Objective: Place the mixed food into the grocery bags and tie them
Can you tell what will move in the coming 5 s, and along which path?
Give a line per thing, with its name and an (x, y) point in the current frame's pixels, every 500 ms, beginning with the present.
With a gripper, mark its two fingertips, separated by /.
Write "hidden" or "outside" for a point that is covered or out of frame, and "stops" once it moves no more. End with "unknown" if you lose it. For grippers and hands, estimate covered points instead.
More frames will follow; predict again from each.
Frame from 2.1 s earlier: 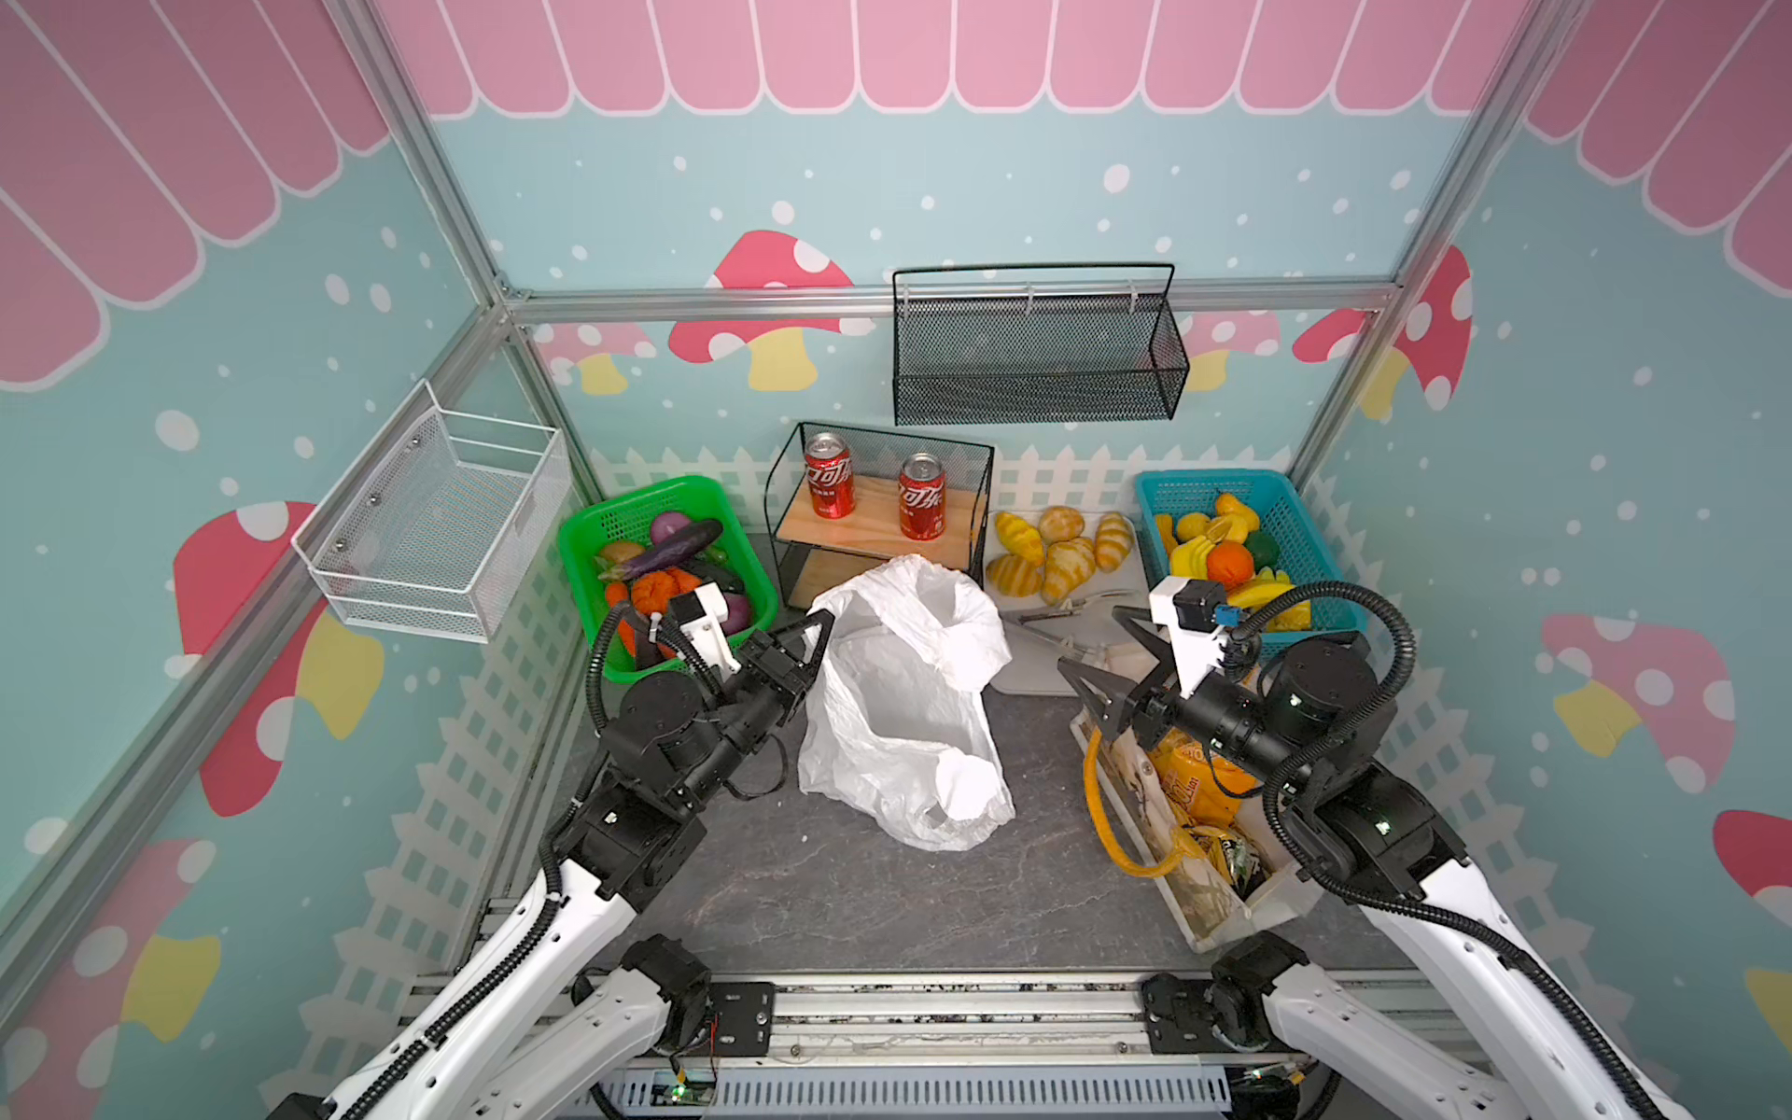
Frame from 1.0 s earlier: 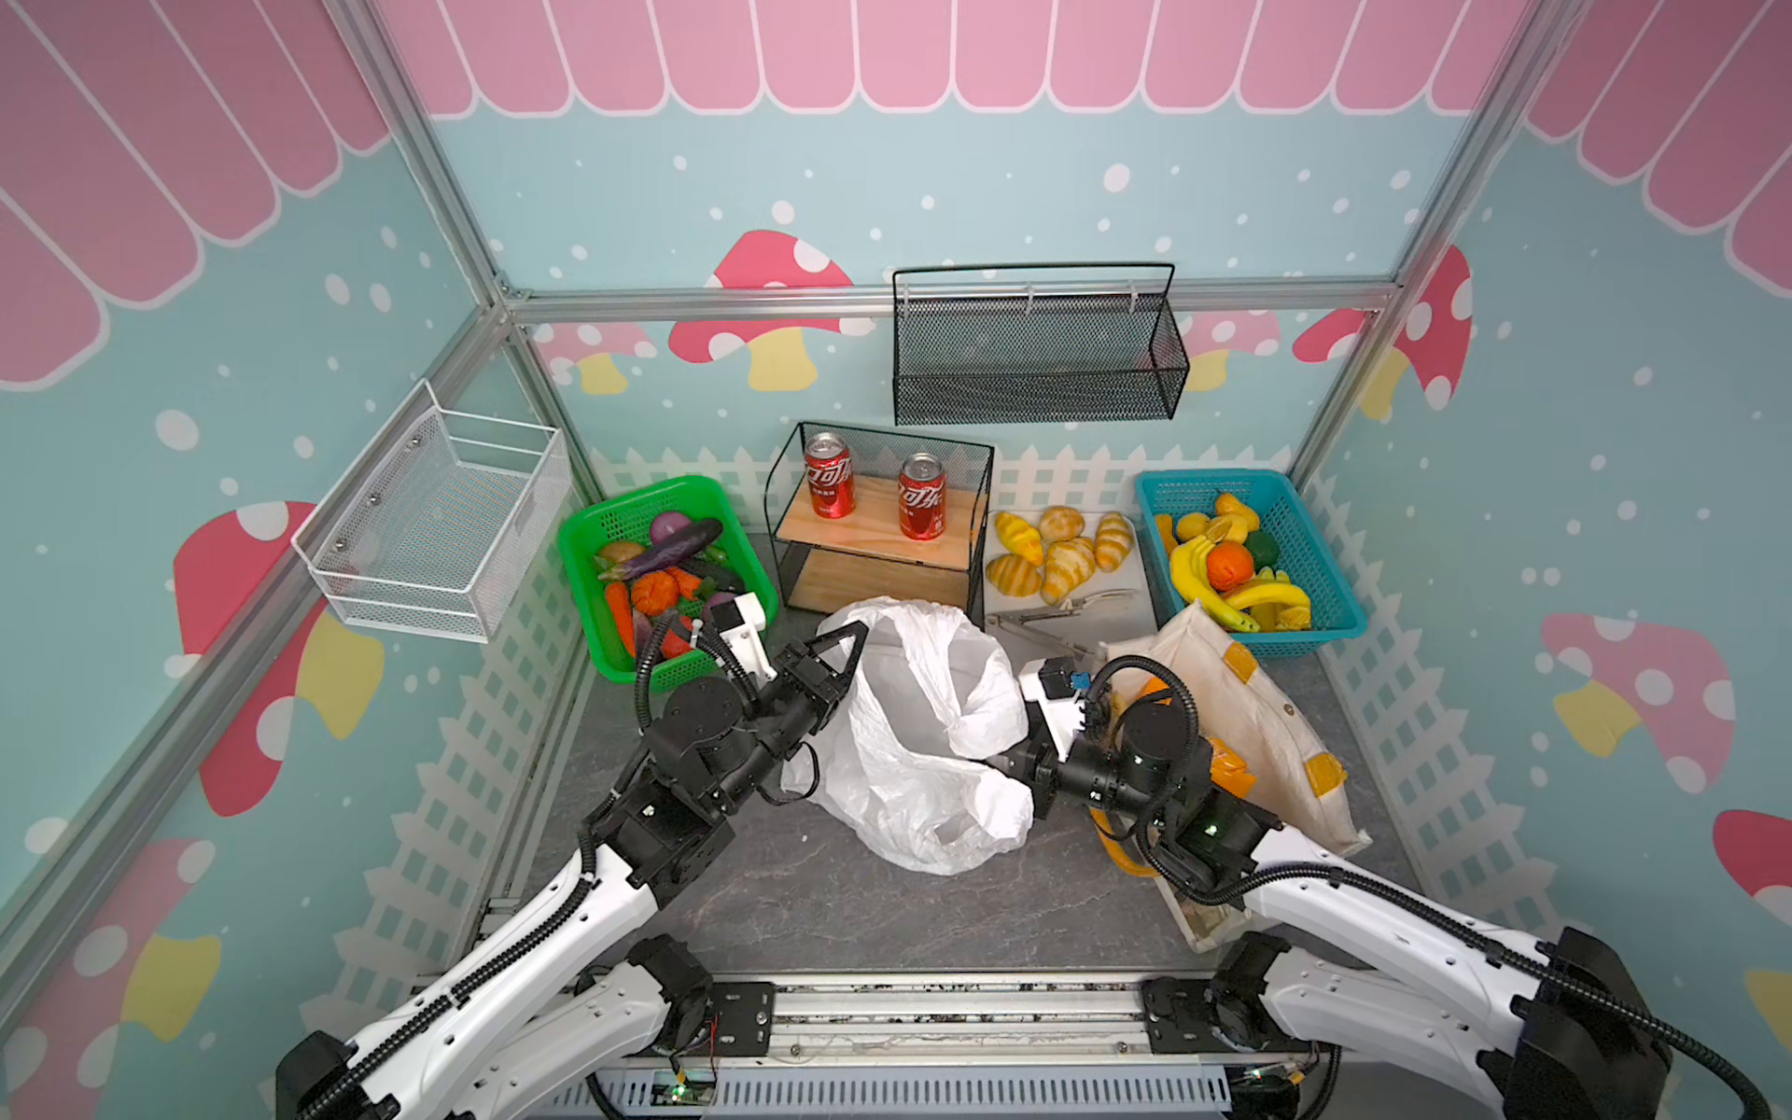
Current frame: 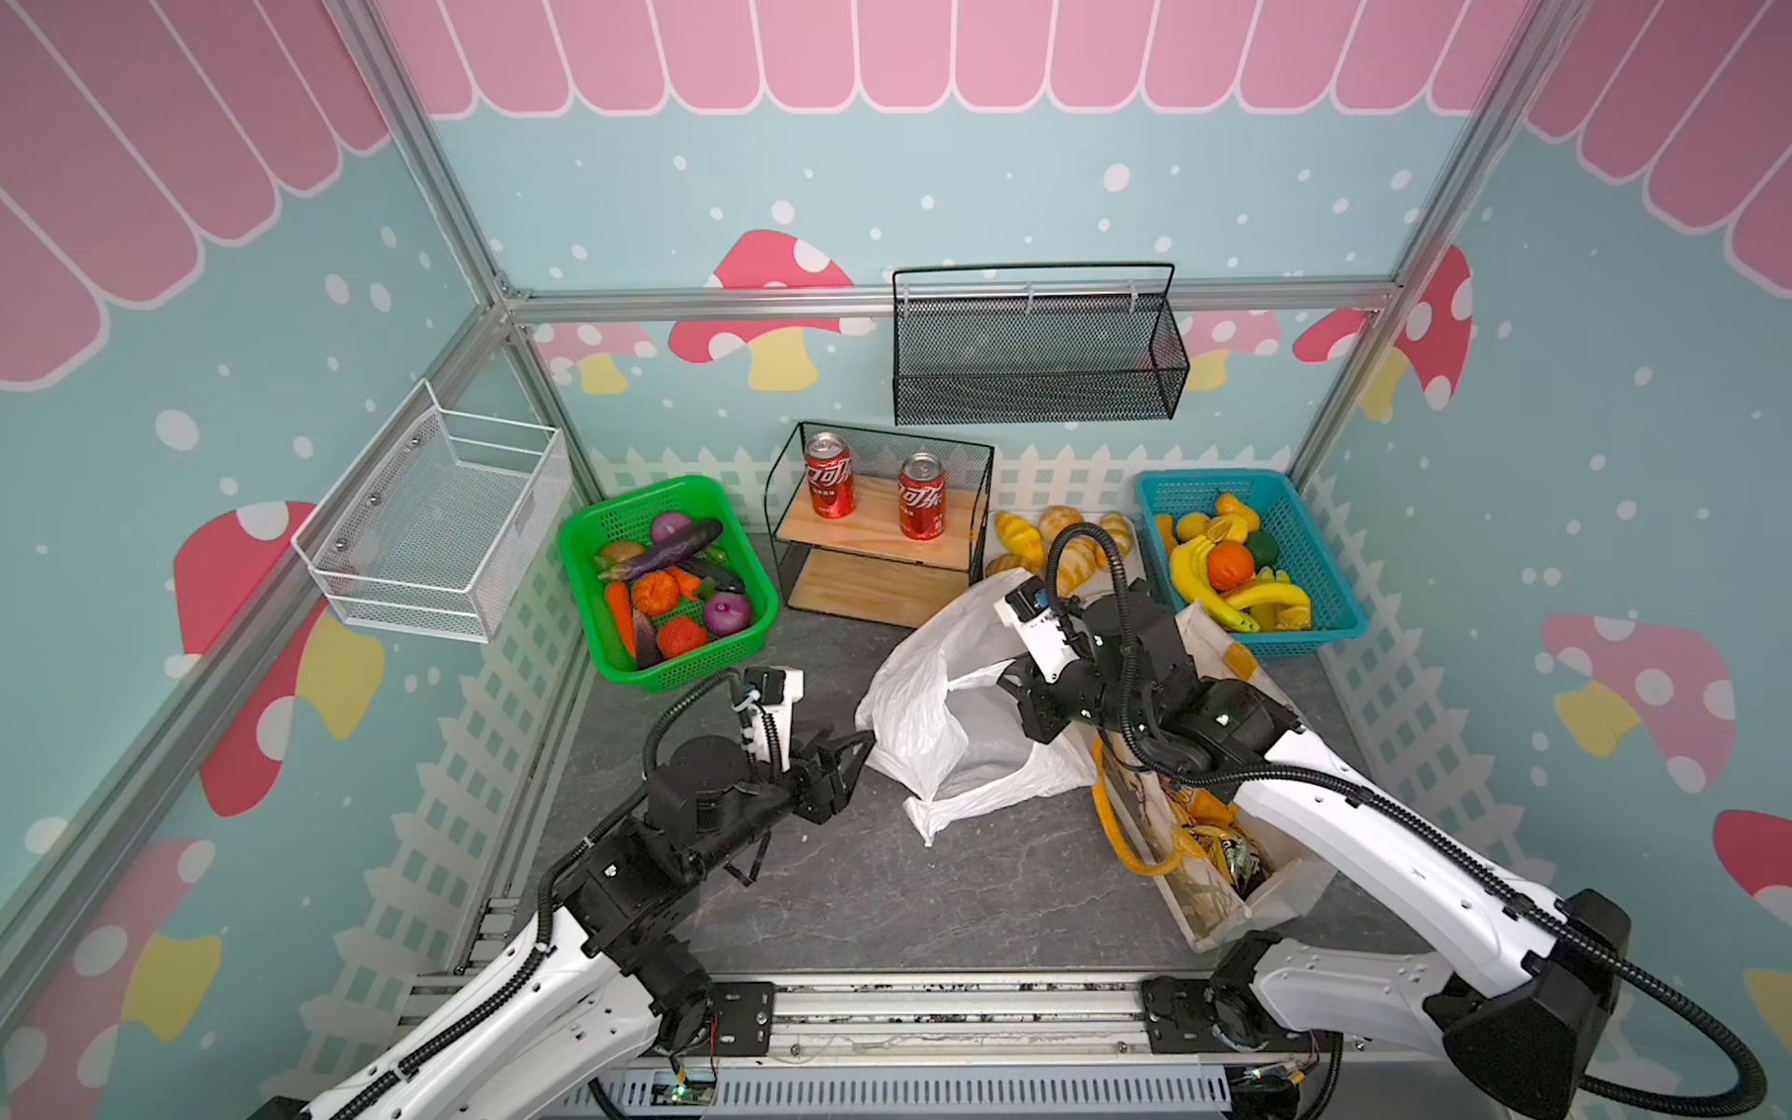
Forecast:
white plastic bag: (974, 708) (963, 717) (960, 723) (957, 730) (957, 734) (958, 729) (951, 708) (953, 682) (957, 660) (964, 678) (971, 690)
robot's left gripper: (834, 724)/(872, 736) (839, 709)/(903, 742) (827, 668)/(893, 692) (910, 689)/(911, 689) (936, 753)/(936, 753) (917, 671)/(917, 671) (883, 635)/(888, 634) (830, 595)/(863, 589) (814, 546)/(848, 549) (833, 580)/(888, 640) (849, 592)/(898, 662)
robot's right gripper: (992, 668)/(992, 668) (959, 668)/(960, 667) (965, 675)/(965, 675) (999, 689)/(999, 689) (991, 691)/(997, 685) (998, 707)/(999, 706) (993, 705)/(993, 704) (1003, 681)/(1004, 681) (1012, 668)/(1012, 668) (1027, 643)/(1028, 643) (1026, 653)/(1026, 653)

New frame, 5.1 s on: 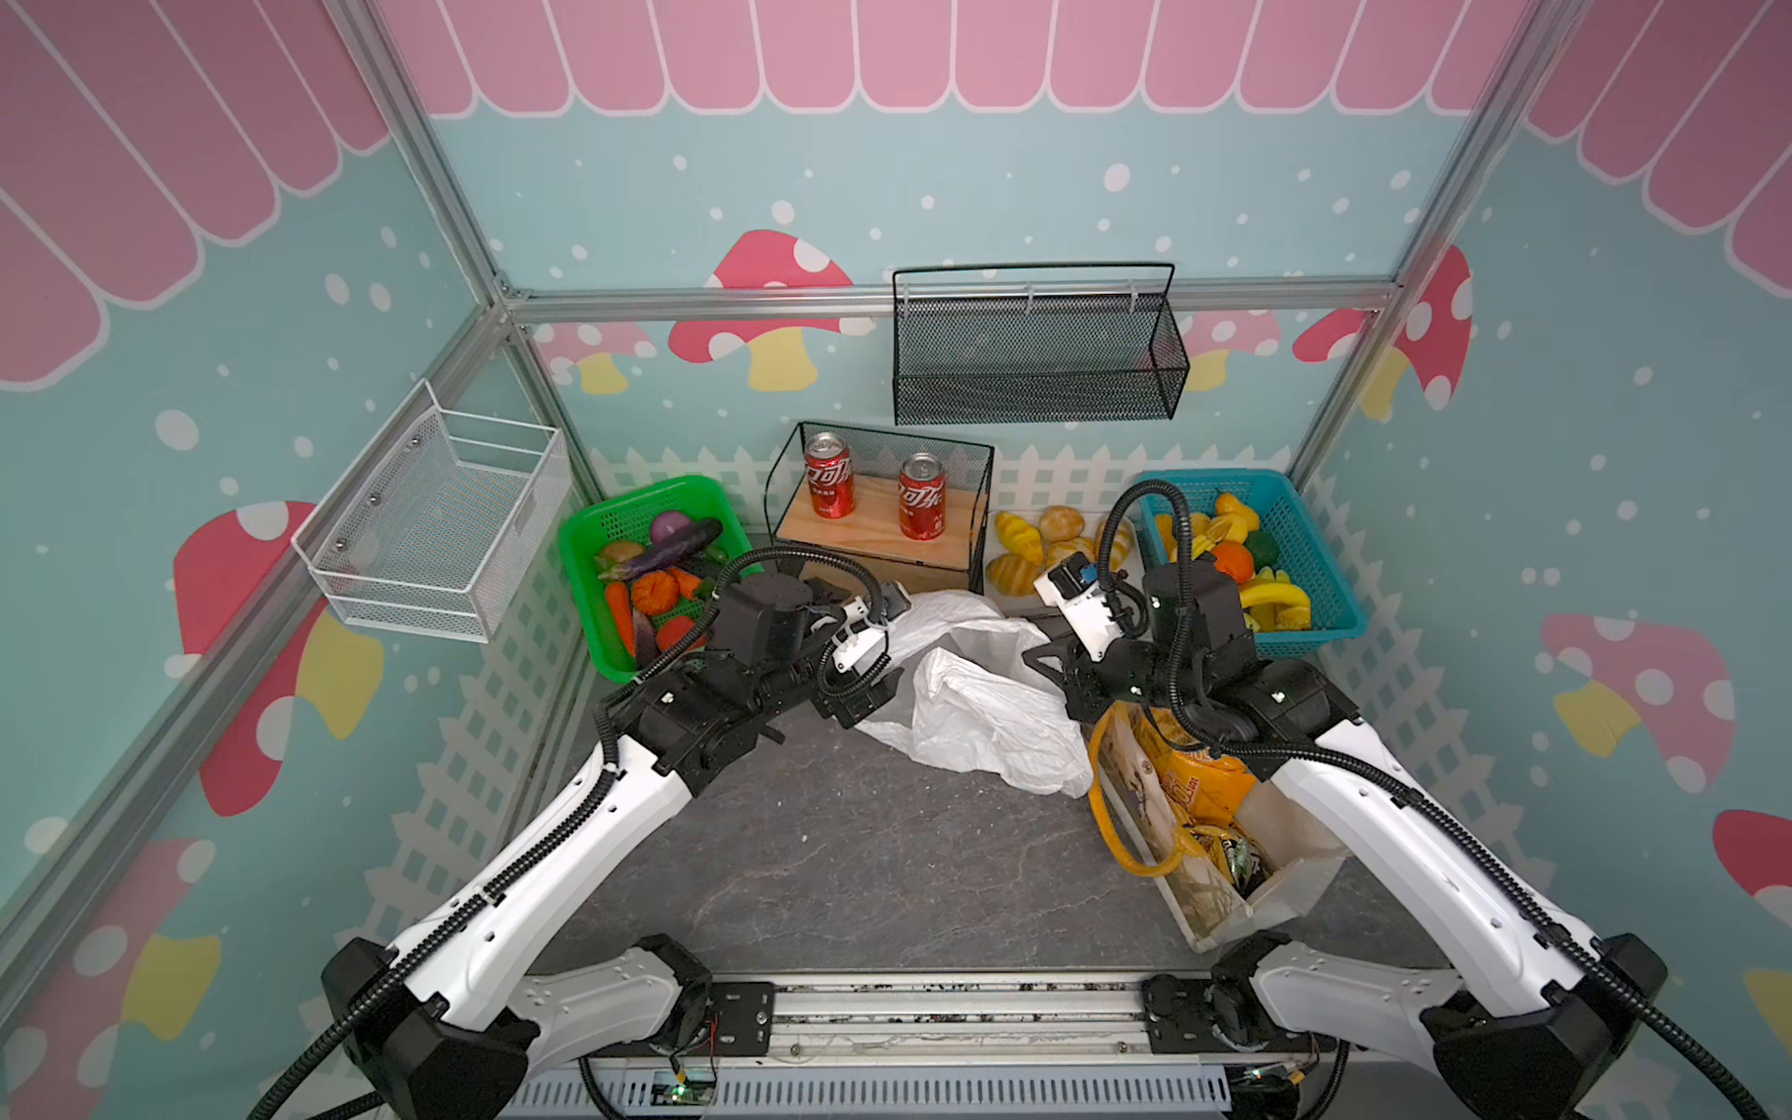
white plastic bag: (972, 692) (983, 701) (972, 698) (946, 682) (939, 664) (942, 667) (949, 669) stops
red tomato: (680, 636) (680, 636) hidden hidden (680, 636) (682, 636) (688, 639) (696, 641) (715, 648) (720, 650) (850, 634)
robot's left gripper: (851, 598)/(898, 669) (876, 630)/(898, 660) (922, 627)/(925, 629) (839, 586)/(874, 578) (692, 565)/(737, 536) (641, 615)/(701, 591) (649, 642)/(706, 623) (670, 638)/(705, 626) (699, 638)/(734, 626) (693, 635)/(732, 622) (849, 645)/(886, 647)
robot's right gripper: (1025, 654)/(1025, 653) (1037, 669)/(1037, 669) (1043, 684)/(1044, 684) (1002, 670)/(1003, 670) (1001, 649)/(1002, 649) (1012, 648)/(1013, 648) stops

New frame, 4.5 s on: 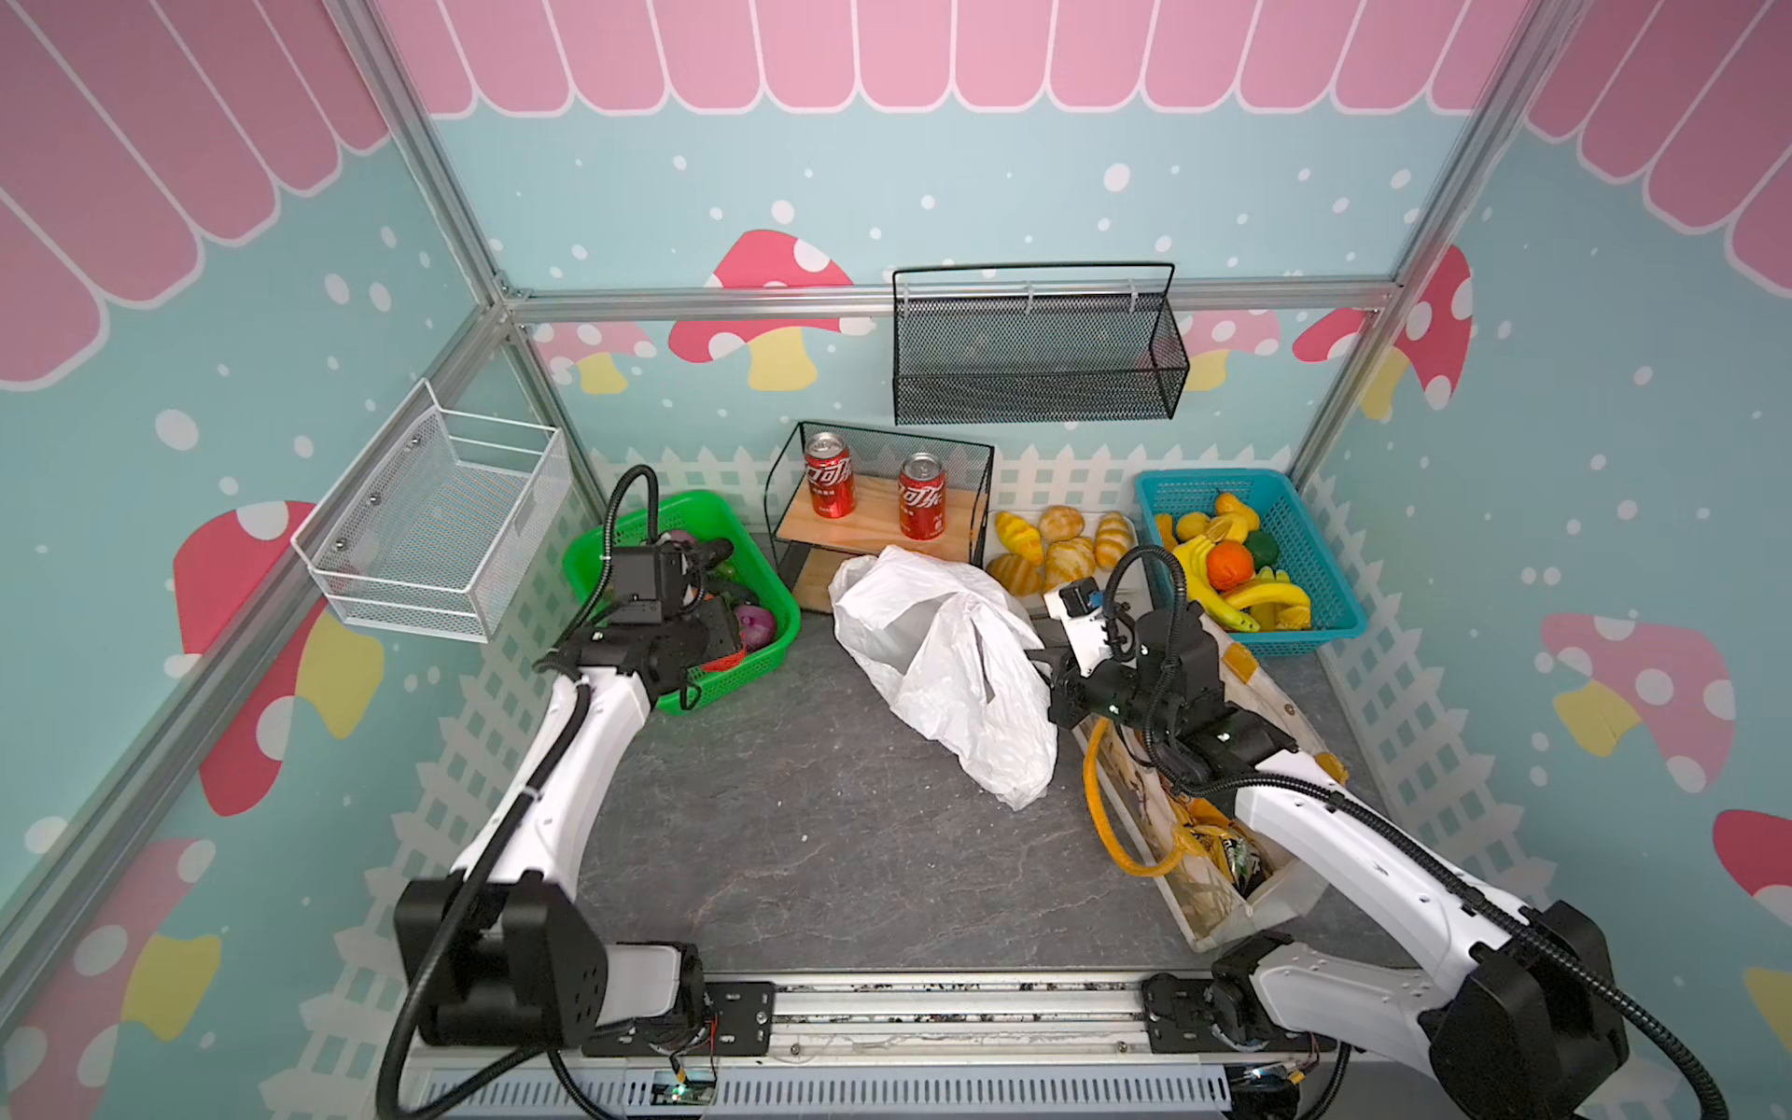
white plastic bag: (949, 666) (959, 662) (968, 661) (977, 671) (983, 685) (979, 684) stops
red tomato: (720, 650) (850, 634) (917, 620) (938, 633) (946, 666) hidden hidden (927, 694) stops
robot's left gripper: (693, 635)/(732, 622) (849, 645)/(886, 647) (899, 611)/(936, 613) (916, 599)/(951, 598) (923, 661)/(975, 673) (904, 649)/(956, 665) (760, 646)/(805, 630) (706, 618)/(753, 590) (723, 633)/(771, 603) (735, 642)/(769, 622) (706, 605)/(731, 590)

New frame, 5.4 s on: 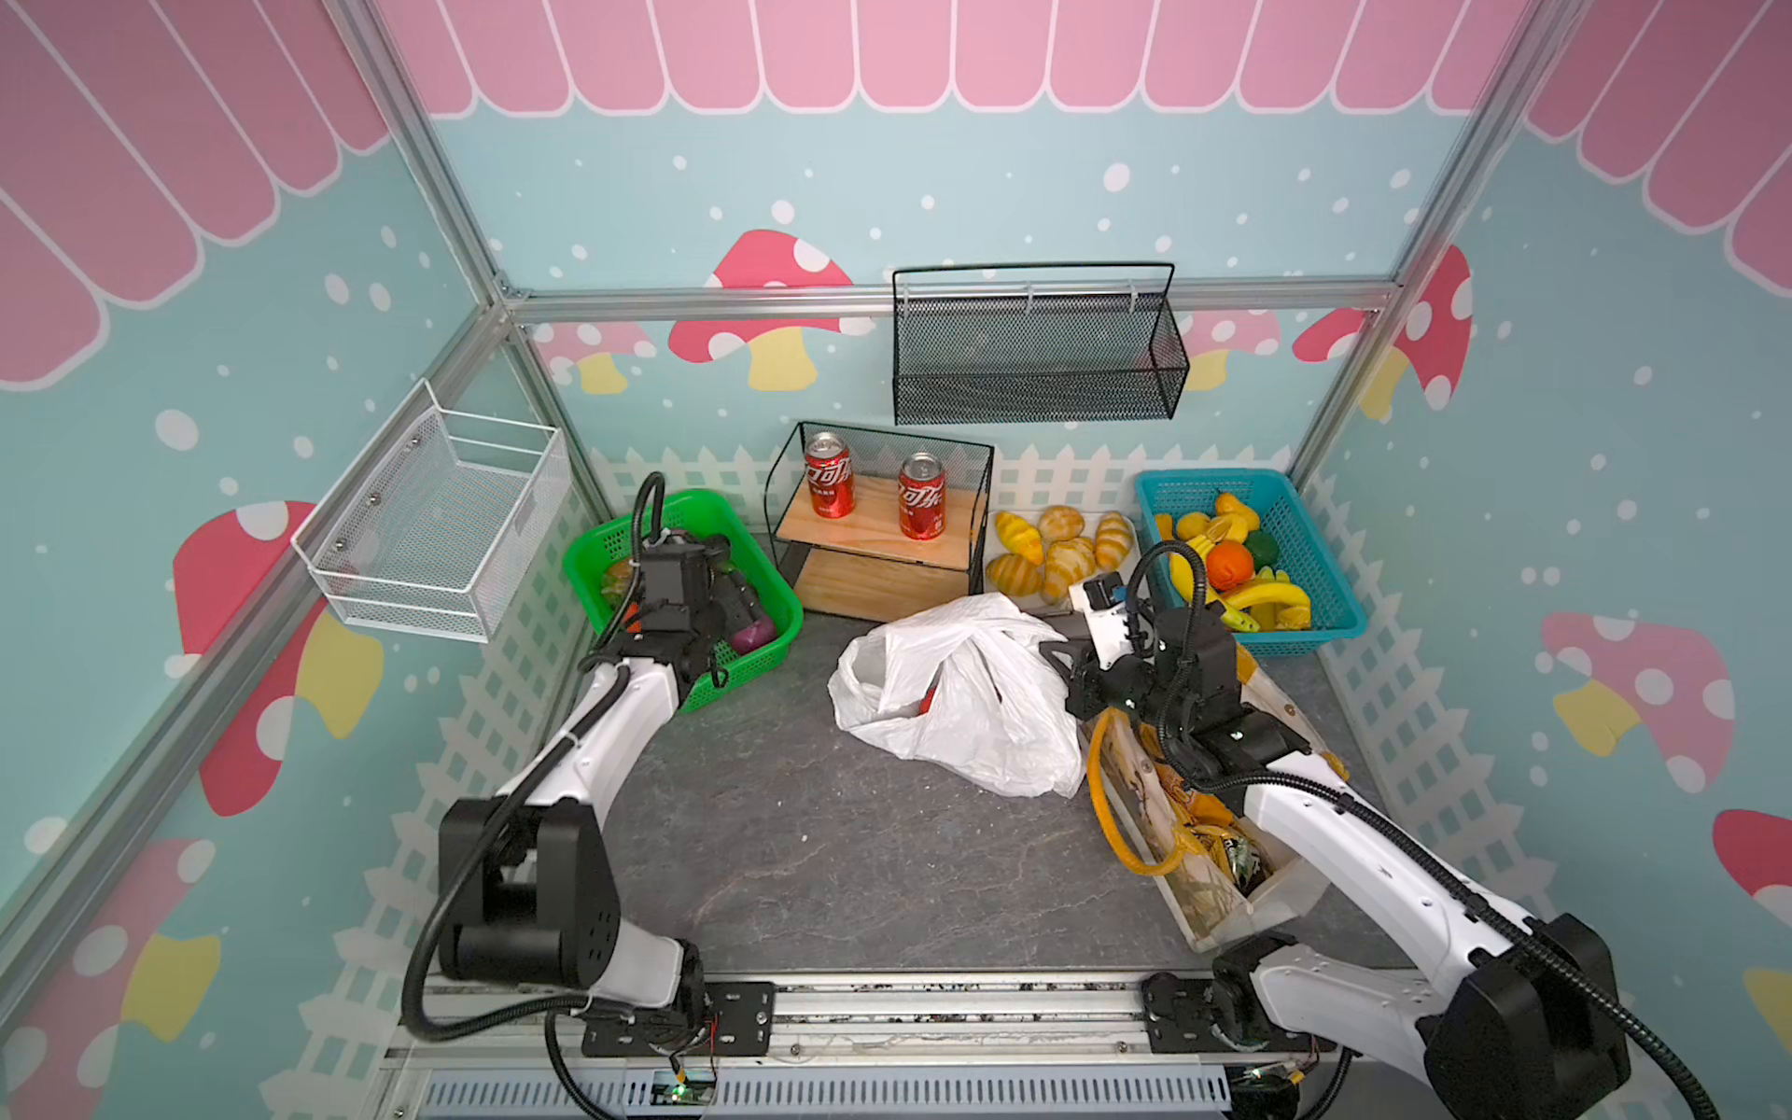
purple onion: (750, 630) (753, 624) (753, 624) (753, 628) (799, 671) (886, 723) (931, 696) (958, 680) hidden hidden hidden
robot's left gripper: (698, 612)/(747, 586) (721, 636)/(775, 615) (735, 638)/(771, 622) (710, 616)/(748, 595) (781, 704)/(821, 688) (888, 692)/(924, 680) (933, 657)/(972, 649) (908, 676)/(963, 675) (824, 670)/(874, 663) (672, 611)/(733, 582) (638, 620)/(691, 601)

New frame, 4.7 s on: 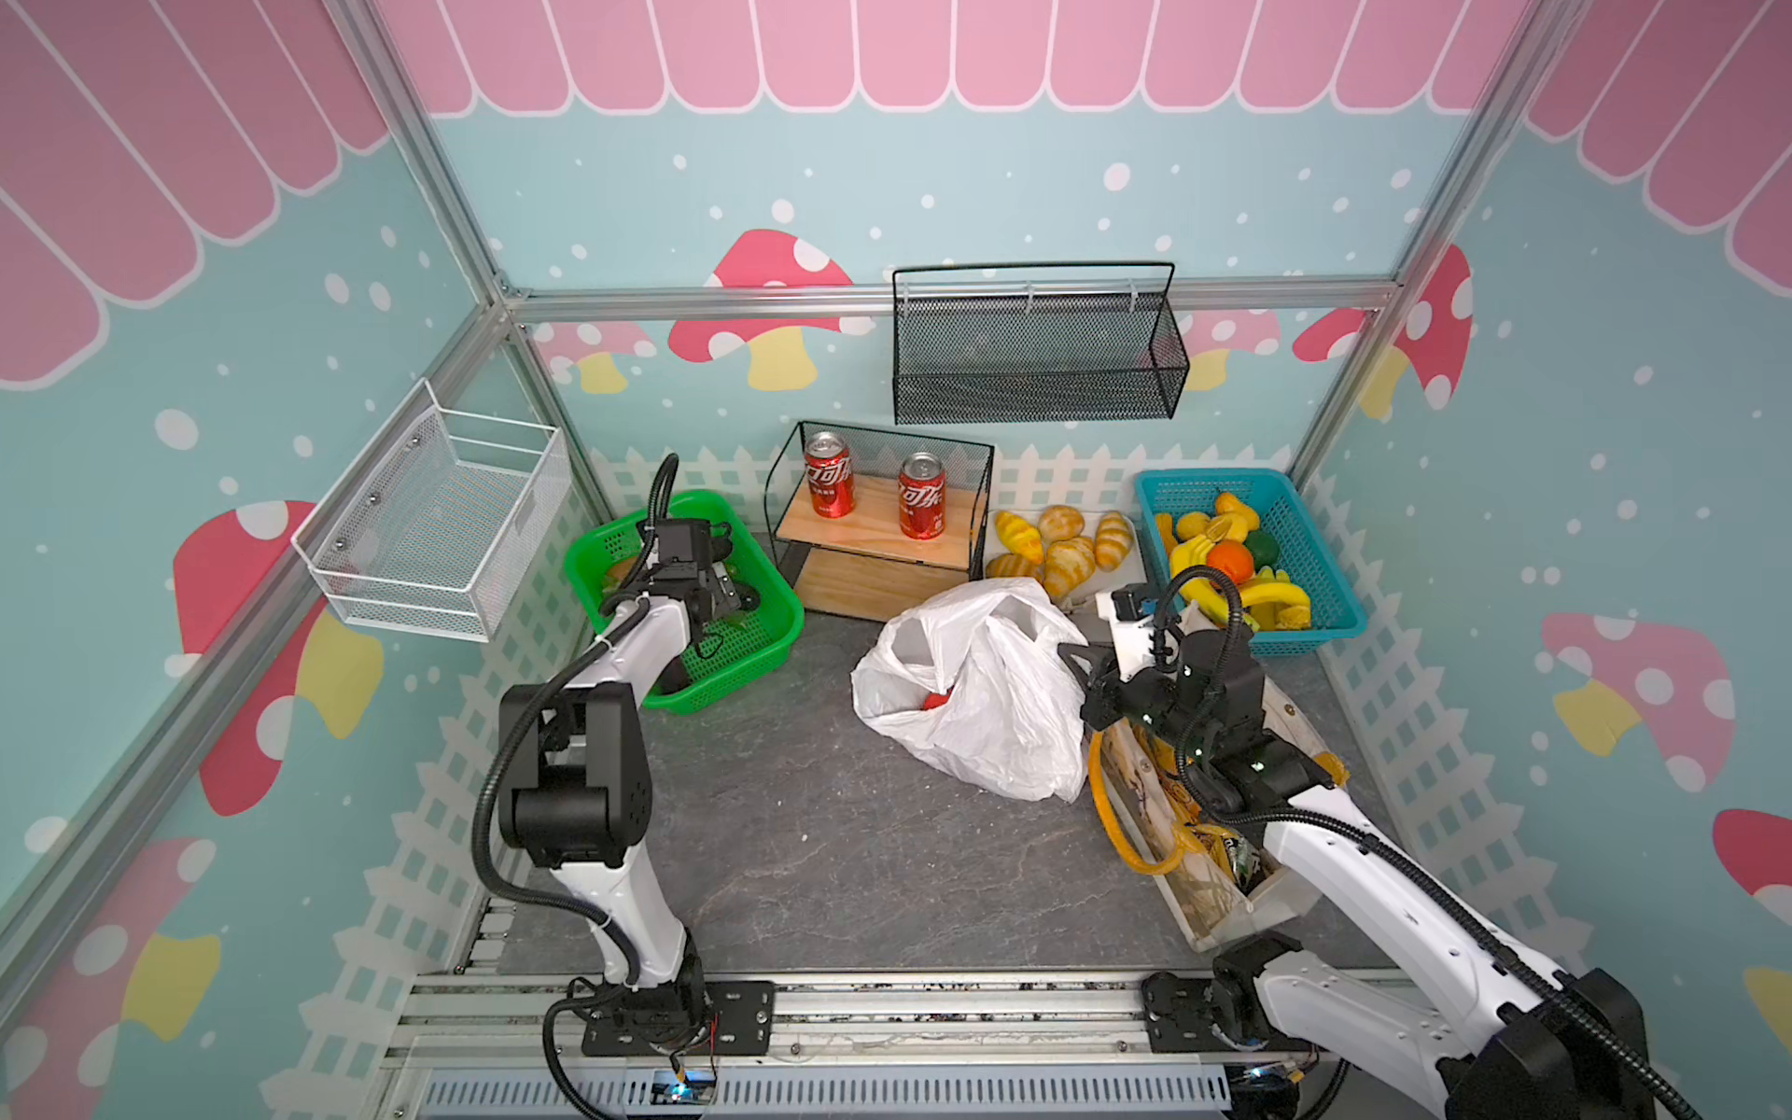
robot's left gripper: (650, 611)/(709, 588) (641, 628)/(691, 611) (646, 628)/(699, 612) (660, 626)/(697, 613) (684, 626)/(722, 612) (757, 689)/(799, 680) (891, 720)/(927, 723) (943, 661)/(980, 661) (932, 678)/(988, 688) (804, 675)/(853, 663) (687, 591)/(737, 563)

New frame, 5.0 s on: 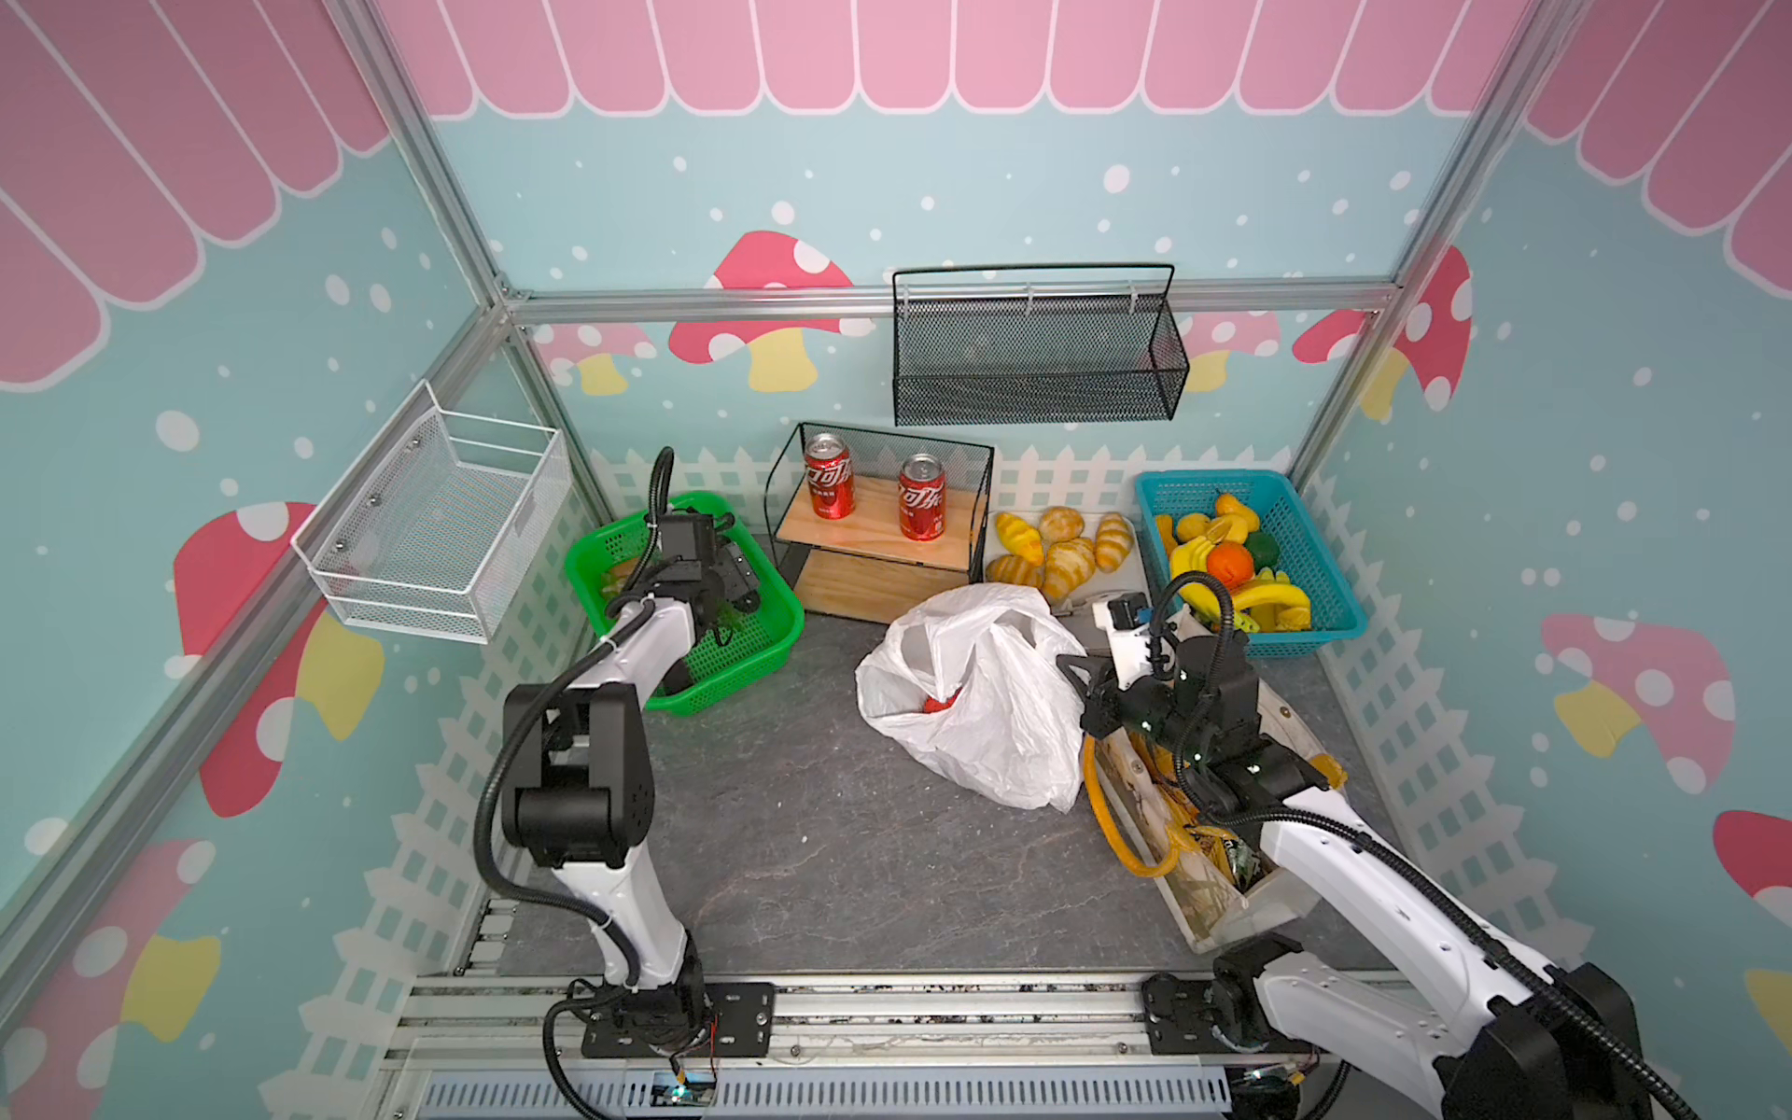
orange carrot with green stem: hidden hidden hidden (697, 599) (697, 599) hidden hidden hidden (753, 645) (858, 739) (910, 750)
robot's left gripper: (687, 591)/(737, 563) (682, 609)/(726, 587) (682, 621)/(717, 602) (684, 596)/(719, 577) (688, 596)/(715, 580) (684, 617)/(711, 601) (686, 615)/(703, 605) (703, 647)/(721, 635) (773, 647)/(793, 639) (845, 792)/(866, 793) (918, 705)/(939, 706)

